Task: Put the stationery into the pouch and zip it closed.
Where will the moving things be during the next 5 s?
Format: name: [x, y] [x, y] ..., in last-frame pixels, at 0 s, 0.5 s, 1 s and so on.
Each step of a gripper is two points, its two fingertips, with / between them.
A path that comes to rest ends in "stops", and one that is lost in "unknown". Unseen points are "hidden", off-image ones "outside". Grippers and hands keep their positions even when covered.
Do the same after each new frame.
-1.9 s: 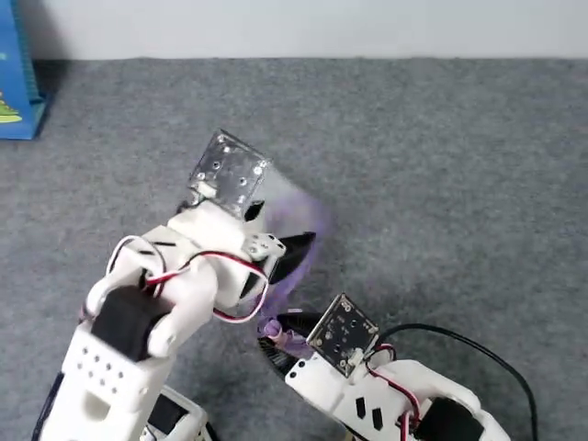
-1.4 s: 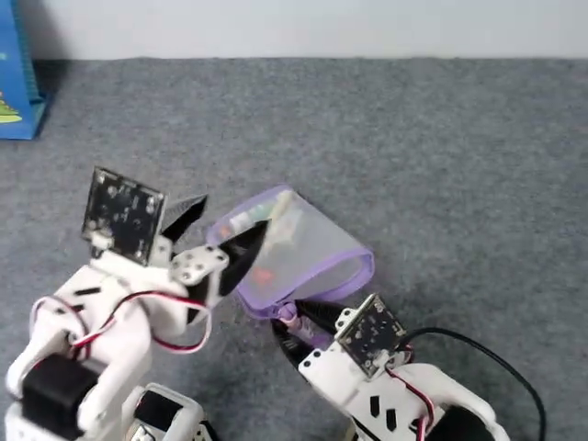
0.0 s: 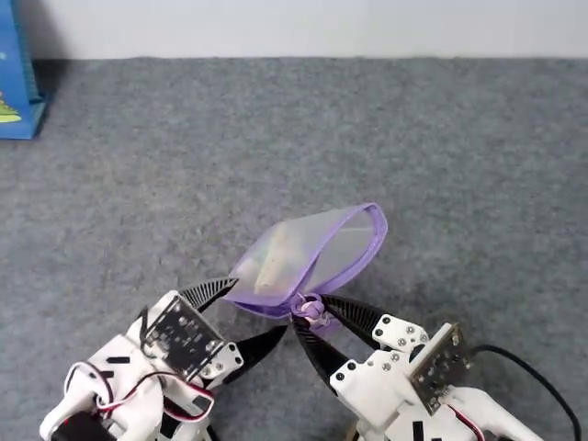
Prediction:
cream pen with clip: [270, 259] [271, 260] [272, 266] [272, 273] [274, 276] hidden hidden hidden hidden hidden hidden
cream pen: [277, 262] [278, 263] [279, 268] [279, 276] [280, 278] hidden hidden hidden hidden hidden hidden
left gripper: [239, 278]/[288, 325] [249, 277]/[290, 322] [266, 284]/[294, 321] [278, 296]/[297, 317] [274, 297]/[286, 310] [266, 289]/[277, 301] stops
right gripper: [291, 314]/[318, 295] [290, 326]/[315, 303] [291, 338]/[316, 315] [297, 341]/[323, 318] [325, 302]/[344, 287] [369, 243]/[378, 241] [359, 254]/[371, 248] [325, 282]/[346, 263] [290, 310]/[321, 279] [281, 300]/[306, 284] [310, 276]/[326, 265]

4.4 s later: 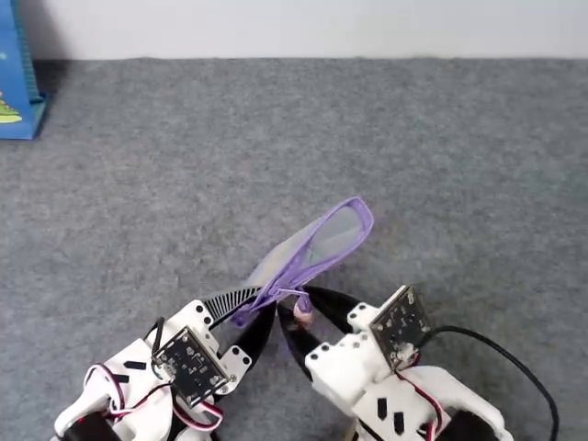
translucent purple-trimmed zip pouch: [306, 259] [305, 257] [305, 256] [307, 259] [310, 264] [302, 262] [310, 300] [321, 333] stops
cream pen with clip: hidden hidden hidden [274, 269] [275, 269] [272, 269] [282, 289] [290, 305] stops
left gripper: [266, 289]/[277, 300] [266, 287]/[278, 300] [269, 288]/[279, 301] [271, 289]/[281, 303] [272, 289]/[281, 305] [248, 274]/[289, 305] [204, 260]/[280, 308] [191, 262]/[259, 302] [202, 263]/[234, 278] [200, 261]/[208, 260] [196, 269]/[203, 269]
right gripper: [277, 303]/[303, 287] [306, 279]/[323, 267] [346, 245]/[358, 239] [401, 208]/[412, 206] [435, 196]/[445, 195] [416, 231]/[465, 226] [389, 266]/[468, 255] [380, 289]/[447, 275] [381, 292]/[416, 282] [389, 272]/[396, 270] [409, 265]/[416, 262]

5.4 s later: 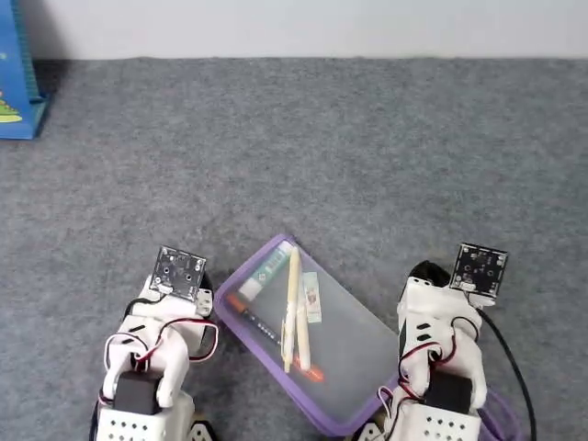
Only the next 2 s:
left gripper: [197, 271]/[204, 271] [171, 286]/[178, 287] [152, 294]/[160, 295] [154, 300]/[163, 301] [154, 300]/[163, 301]
right gripper: [418, 264]/[426, 261] [410, 292]/[418, 290] [407, 312]/[415, 311] stops

